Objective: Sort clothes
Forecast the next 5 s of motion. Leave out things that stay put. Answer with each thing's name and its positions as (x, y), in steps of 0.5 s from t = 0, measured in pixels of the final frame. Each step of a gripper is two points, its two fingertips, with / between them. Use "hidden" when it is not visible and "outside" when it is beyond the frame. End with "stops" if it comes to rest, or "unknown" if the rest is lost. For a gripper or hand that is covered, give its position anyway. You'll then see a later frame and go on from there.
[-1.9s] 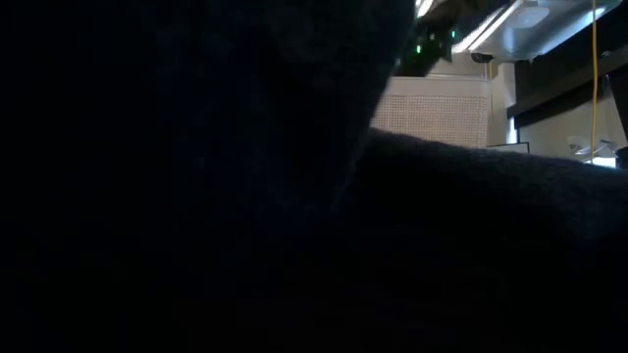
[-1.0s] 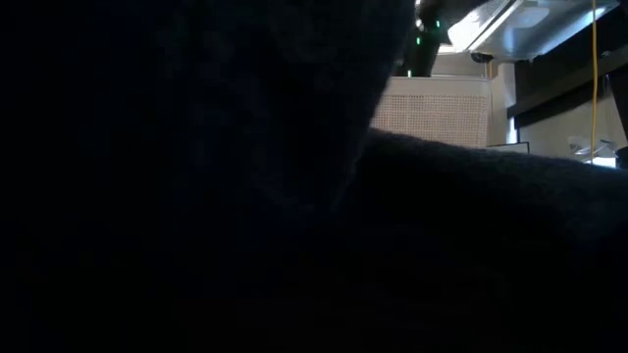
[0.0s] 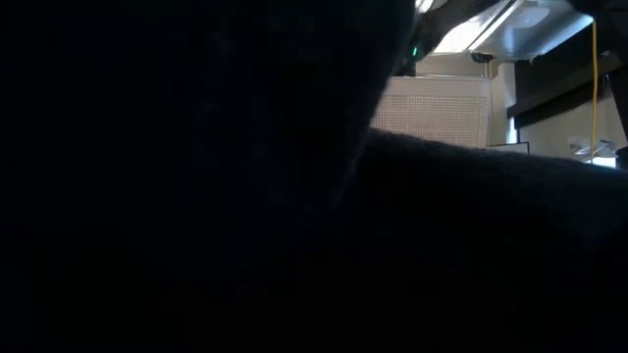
black garment: (265, 196) (265, 196) (265, 196) (265, 196) (253, 191) (238, 184) (224, 178) (170, 133) (280, 132) (358, 132) (378, 152)
right gripper: (363, 132)/(375, 136) (322, 96)/(340, 100) (275, 78)/(304, 83) (242, 87)/(280, 92) (233, 79)/(264, 84) (230, 68)/(251, 73) (226, 56)/(238, 61) (226, 30)/(235, 35) outside outside (363, 39)/(373, 41)

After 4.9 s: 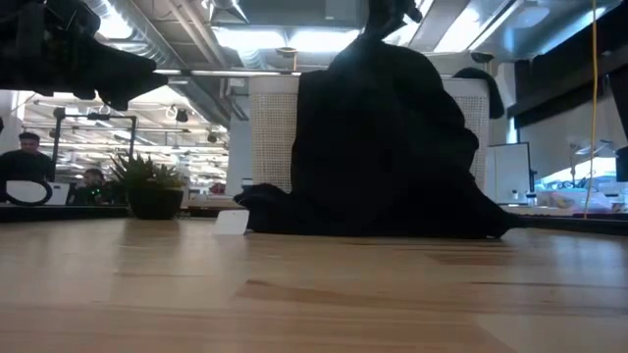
black garment: (378, 152) (378, 152) (378, 152) (378, 152) (378, 151) (379, 115) (382, 57) (383, 57) (383, 95) (383, 110) (383, 110)
right gripper: (363, 39)/(373, 41) outside outside (449, 140)/(464, 143) (434, 124)/(444, 129) outside outside outside outside outside outside

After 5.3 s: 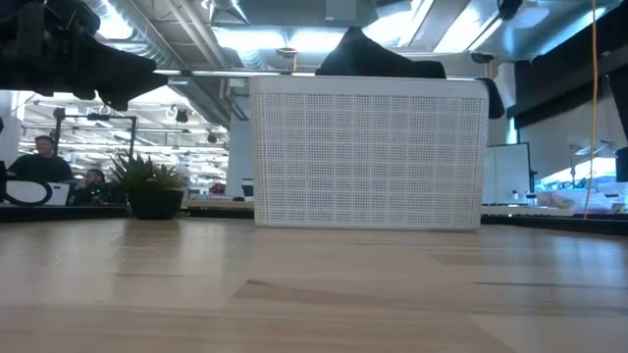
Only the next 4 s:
right gripper: outside (471, 43)/(472, 55) (471, 55)/(477, 63) (486, 84)/(490, 90) stops

